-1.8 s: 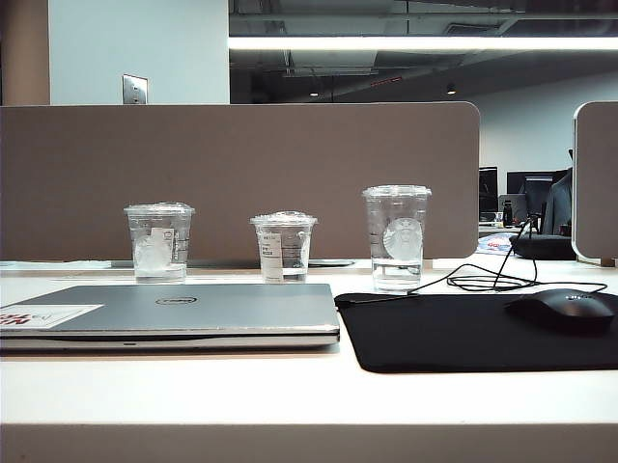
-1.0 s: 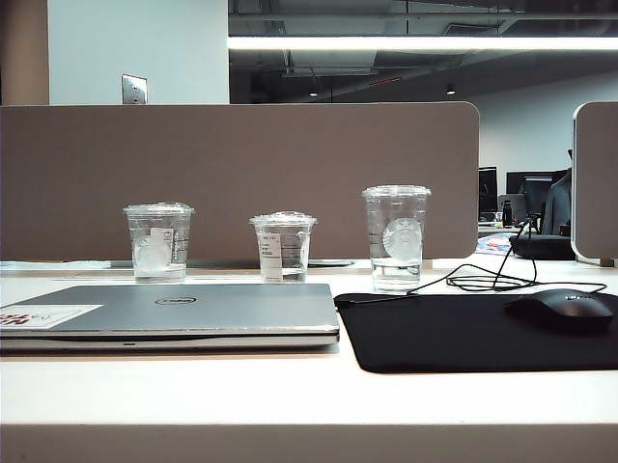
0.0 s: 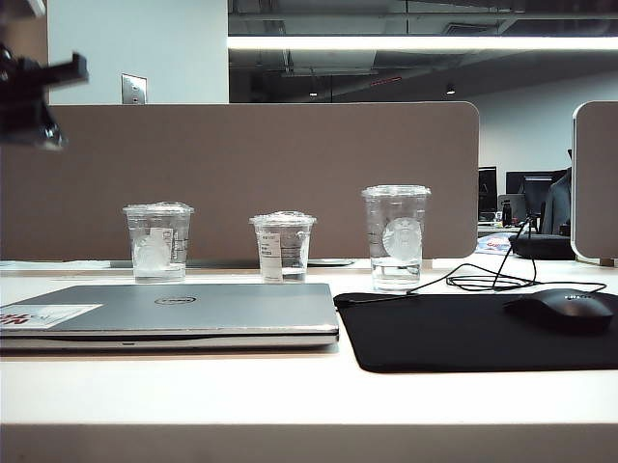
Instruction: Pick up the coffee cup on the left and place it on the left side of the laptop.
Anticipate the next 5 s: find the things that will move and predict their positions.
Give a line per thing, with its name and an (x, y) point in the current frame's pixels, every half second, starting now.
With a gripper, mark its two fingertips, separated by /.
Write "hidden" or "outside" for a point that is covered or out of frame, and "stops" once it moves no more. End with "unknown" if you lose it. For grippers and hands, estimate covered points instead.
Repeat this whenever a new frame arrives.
clear lidded plastic coffee cup: (159, 241) (159, 241) (159, 241) (159, 241) (160, 241) (165, 241) (168, 241) (170, 241) (172, 241) (172, 236) (165, 203)
robot's left gripper: (60, 136)/(62, 136) (92, 162)/(94, 162) (100, 215)/(166, 202) (120, 240)/(181, 228) (124, 245)/(183, 235) (137, 241)/(194, 234) (145, 249)/(201, 244) (150, 253)/(204, 248) (160, 251)/(195, 249) (166, 250)/(191, 248) (167, 201)/(192, 201)
robot's right gripper: outside (587, 4)/(587, 4) (574, 13)/(574, 13) (574, 13)/(574, 13) (570, 11)/(570, 11) stops

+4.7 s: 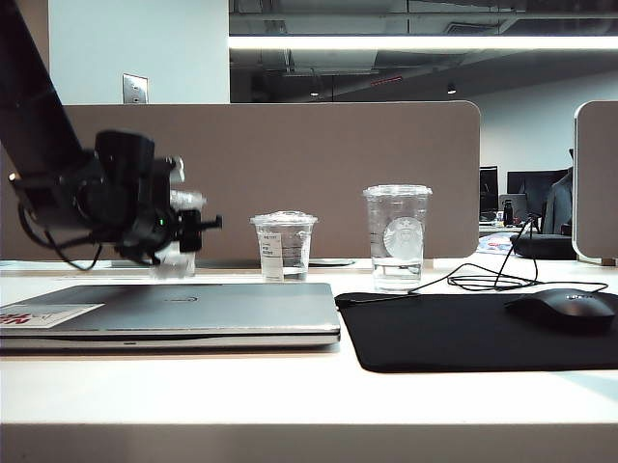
clear lidded plastic coffee cup: (173, 232) (147, 183) (80, 169) (3, 199) (2, 230) (2, 251) stops
robot's left gripper: (166, 240)/(192, 239) (146, 192)/(169, 192) (65, 162)/(93, 163) outside/(12, 205) outside/(14, 241) outside/(10, 263) outside/(28, 258) outside/(6, 260) outside outside outside
robot's right gripper: (568, 9)/(568, 9) (568, 9)/(568, 9) (568, 10)/(568, 10) (568, 10)/(568, 10) (567, 10)/(567, 10) (564, 9)/(564, 9) (564, 9)/(564, 9) (564, 9)/(564, 9) outside stops

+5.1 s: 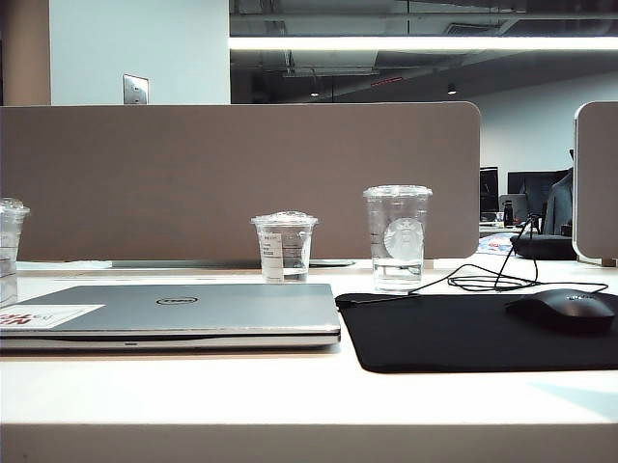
robot's right gripper: (547, 2)/(547, 2) (547, 2)/(547, 2) (547, 2)/(547, 2) (547, 2)/(547, 2) (547, 2)/(547, 2) (547, 2)/(547, 2) (612, 30)/(612, 30) outside outside outside outside

